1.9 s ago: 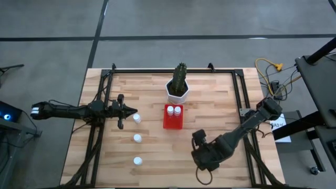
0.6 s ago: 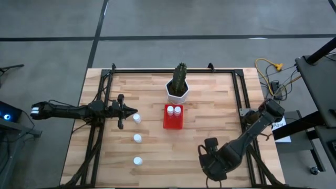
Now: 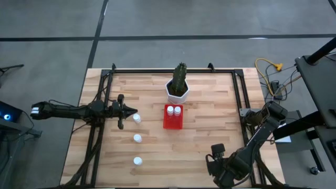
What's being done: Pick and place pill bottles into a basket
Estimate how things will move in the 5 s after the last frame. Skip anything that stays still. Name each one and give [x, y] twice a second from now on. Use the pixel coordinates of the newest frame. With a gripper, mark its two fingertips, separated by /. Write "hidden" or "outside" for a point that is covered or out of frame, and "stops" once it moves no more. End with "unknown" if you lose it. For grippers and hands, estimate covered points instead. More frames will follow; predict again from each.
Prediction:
white pill bottle: hidden hidden hidden hidden hidden hidden hidden hidden [180, 123] [177, 117] [177, 117]
robot's right gripper: [216, 171]/[213, 159] [215, 169]/[213, 158] [214, 170]/[212, 159] [215, 170]/[213, 160] [216, 168]/[214, 161] [211, 164]/[210, 158] [197, 150]/[195, 144] [189, 135]/[188, 129] [183, 122]/[182, 116] [179, 118]/[178, 112] [178, 117]/[177, 112]

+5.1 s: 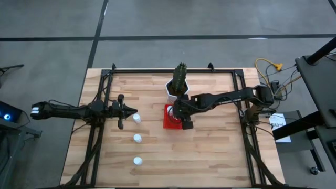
robot's right gripper: [178, 117]/[177, 112] [180, 119]/[179, 113] [180, 120]/[179, 114] [180, 120]/[179, 114] [180, 120]/[179, 113] [182, 120]/[181, 113] [179, 119]/[178, 113] [176, 124]/[174, 117] [177, 127]/[175, 121] stops

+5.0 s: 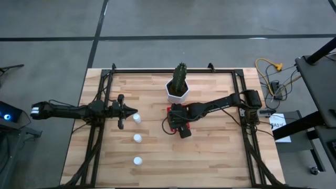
robot's right gripper: [176, 127]/[174, 120] [179, 125]/[176, 119] [179, 123]/[176, 117] [179, 125]/[176, 119] [180, 124]/[176, 118] [180, 120]/[177, 114] [179, 121]/[176, 115] [174, 124]/[171, 117] [172, 127]/[171, 120] [178, 127]/[177, 119] [191, 124]/[190, 116]

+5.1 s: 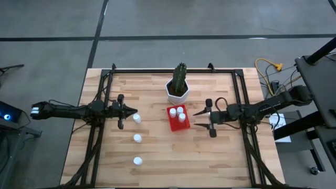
robot's left gripper: [138, 111]/[138, 111] [138, 111]/[138, 111] [138, 111]/[138, 111] [138, 111]/[138, 111] [137, 109]/[137, 109] [137, 109]/[137, 109] [138, 110]/[138, 110] [140, 110]/[140, 110] [142, 108]/[142, 113] [143, 106]/[142, 118] [147, 120]/[142, 132]
robot's right gripper: [193, 123]/[192, 115] [203, 120]/[202, 112] [207, 118]/[207, 110] [210, 118]/[210, 110] [210, 119]/[210, 111] [211, 118]/[211, 110] stops

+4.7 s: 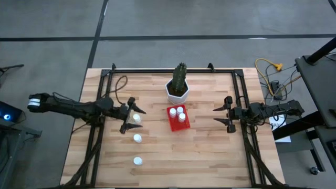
robot's left gripper: [145, 113]/[142, 125] [148, 124]/[142, 136] [150, 138]/[143, 150] [148, 151]/[142, 162] [146, 158]/[139, 170] [144, 158]/[139, 170] [143, 157]/[138, 169] [144, 160]/[139, 172] [144, 160]/[138, 171] [144, 159]/[139, 169] [142, 162]/[139, 168]

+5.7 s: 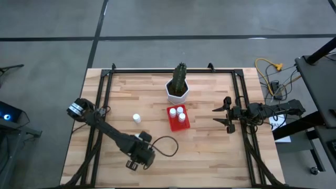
robot's left gripper: [146, 152]/[143, 158] [157, 143]/[154, 148] [165, 131]/[162, 136] [172, 122]/[169, 127] [178, 120]/[175, 125] [178, 117]/[175, 122] [179, 116]/[177, 121] [178, 117]/[176, 122] [178, 115]/[175, 120] stops

